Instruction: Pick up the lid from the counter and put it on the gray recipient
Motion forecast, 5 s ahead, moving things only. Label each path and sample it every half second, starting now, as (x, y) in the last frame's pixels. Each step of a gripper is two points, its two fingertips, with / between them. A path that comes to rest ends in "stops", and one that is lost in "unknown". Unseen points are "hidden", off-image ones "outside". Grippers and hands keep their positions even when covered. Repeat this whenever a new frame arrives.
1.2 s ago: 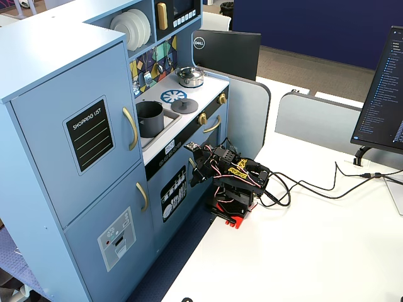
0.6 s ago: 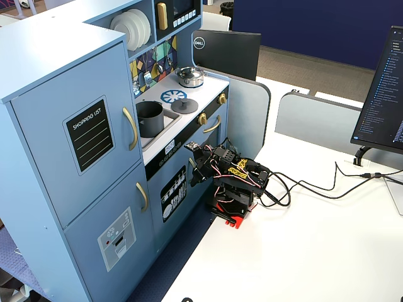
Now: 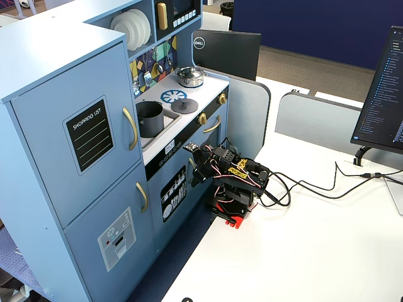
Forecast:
gray lid: (184, 106) (184, 106) (184, 106) (184, 106) (184, 105) (184, 105) (180, 100) (172, 91) (160, 87) (150, 95) (147, 105)
black robot gripper: (192, 187)/(191, 185) (189, 136)/(189, 133) (182, 109)/(184, 106) (178, 106)/(182, 103) (175, 104)/(183, 100) (178, 104)/(183, 100) (176, 99)/(178, 96) (167, 89)/(170, 86) (157, 85)/(159, 82) (147, 93)/(149, 90) (143, 102)/(145, 99)

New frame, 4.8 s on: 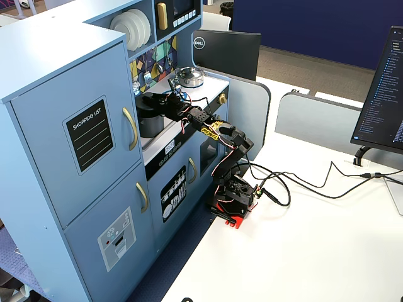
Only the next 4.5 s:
black robot gripper: (143, 99)/(145, 96) (143, 104)/(145, 101) (142, 106)/(144, 103) (142, 108)/(144, 105) (138, 113)/(145, 104) (153, 134)/(158, 126) (172, 160)/(175, 154) (192, 185)/(191, 182) (192, 188)/(191, 185) (193, 190)/(191, 187)

